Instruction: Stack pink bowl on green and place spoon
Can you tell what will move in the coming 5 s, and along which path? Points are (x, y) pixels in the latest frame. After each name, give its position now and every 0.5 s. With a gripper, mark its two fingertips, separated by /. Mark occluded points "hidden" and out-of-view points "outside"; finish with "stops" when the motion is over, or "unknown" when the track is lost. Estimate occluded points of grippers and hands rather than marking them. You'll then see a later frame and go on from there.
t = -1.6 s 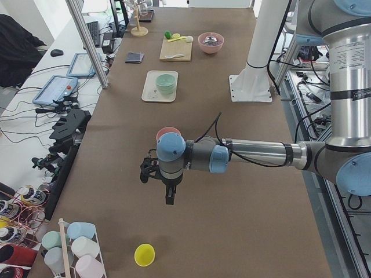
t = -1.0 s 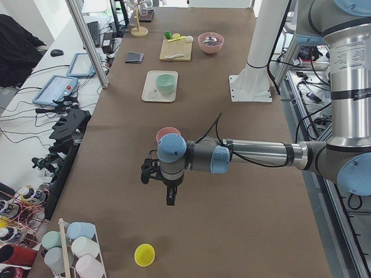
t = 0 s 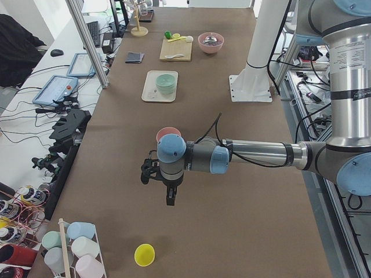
robot's left gripper: (172, 201)/(175, 180) (172, 201)/(175, 180) (171, 201)/(174, 180) (171, 201)/(174, 180) (170, 200)/(173, 179) (170, 200)/(173, 179) (170, 202)/(173, 181) (170, 201)/(174, 181) (166, 198)/(169, 177) (162, 201)/(166, 180) (152, 179)/(154, 160)

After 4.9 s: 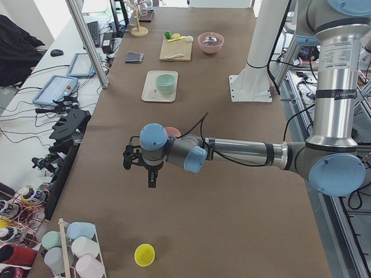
small pink bowl: (168, 138) (168, 138) (168, 138) (168, 138) (168, 138) hidden hidden (156, 97) (156, 92) (157, 88) (157, 85)
robot's left gripper: (153, 183)/(155, 164) (150, 155)/(153, 139) (162, 147)/(164, 132) (166, 151)/(168, 138) (168, 151)/(170, 141) (172, 146)/(172, 146) (166, 126)/(166, 126) (160, 109)/(160, 109) (160, 98)/(160, 98) (160, 94)/(160, 93) (160, 93)/(160, 93)
robot's right gripper: (189, 5)/(190, 2) (189, 5)/(190, 2) (189, 5)/(190, 2) (189, 6)/(190, 3) (189, 6)/(190, 3) (189, 7)/(189, 3) (187, 10)/(186, 6) (180, 18)/(178, 15) (176, 33)/(174, 28) (178, 47)/(175, 41) (179, 55)/(176, 49)

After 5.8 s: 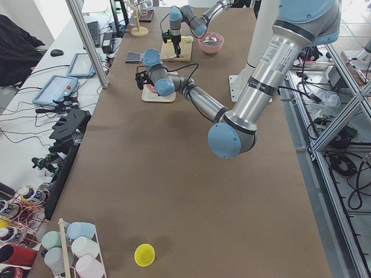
small pink bowl: (157, 85) (157, 85) (157, 85) (159, 78) (162, 75) (165, 74) (165, 75) (165, 78) stops
white spoon: (174, 56) (174, 56) (174, 56) (170, 49) (165, 44) (164, 41) (163, 41) (163, 41) (163, 44) (165, 53) (167, 61)
robot's left gripper: (160, 93)/(160, 93) (160, 93)/(160, 92) (161, 93)/(160, 92) (162, 87)/(162, 86) (164, 82)/(164, 81) (167, 83)/(167, 82) (167, 82)/(167, 81) (167, 83)/(166, 81) (163, 84)/(162, 73) (152, 87)/(151, 74) (147, 98)/(146, 83)
robot's right gripper: (178, 58)/(176, 54) (178, 58)/(176, 55) (177, 57)/(177, 56) (173, 51)/(172, 50) (169, 45)/(169, 44) (168, 44)/(167, 43) (168, 44)/(167, 43) (168, 44)/(167, 43) (167, 43)/(167, 42) (168, 50)/(168, 49) (172, 63)/(172, 62)

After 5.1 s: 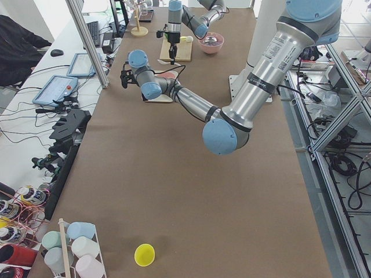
white spoon: (168, 63) (167, 67) (166, 72) (166, 76) (168, 78) stops
robot's left gripper: (146, 98)/(146, 84) (146, 102)/(145, 87) (146, 103)/(145, 88) (143, 104)/(143, 90) (125, 126)/(125, 110) (117, 163)/(123, 145) (140, 193)/(144, 172) (148, 201)/(151, 180) (151, 208)/(153, 186) stops
robot's right gripper: (171, 65)/(172, 64) (168, 74)/(168, 73) (168, 75)/(169, 74) (162, 68)/(167, 64) (161, 43)/(163, 37) (169, 18)/(169, 12) (183, 4)/outside (186, 0)/outside stops

